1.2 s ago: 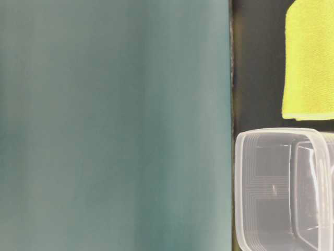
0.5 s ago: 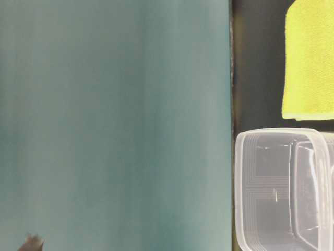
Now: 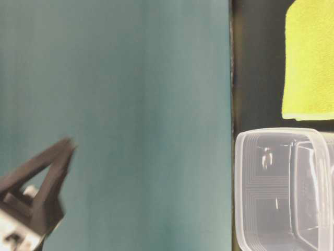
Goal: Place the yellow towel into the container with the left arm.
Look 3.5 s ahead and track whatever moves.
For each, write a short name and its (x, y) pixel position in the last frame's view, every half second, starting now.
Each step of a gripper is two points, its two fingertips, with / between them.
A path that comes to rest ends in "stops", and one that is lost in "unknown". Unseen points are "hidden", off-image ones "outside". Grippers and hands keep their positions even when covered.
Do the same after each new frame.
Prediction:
yellow towel: (312, 60) (312, 60) (312, 60) (302, 63) (241, 78) (180, 93) (182, 136) (231, 201)
black robot gripper: (68, 139)/(75, 146) (174, 66)/(176, 74) (266, 36)/(266, 45) (322, 42)/(322, 50) (246, 67)/(246, 74) (170, 92)/(170, 97) (167, 142)/(167, 147) (216, 210)/(216, 216)

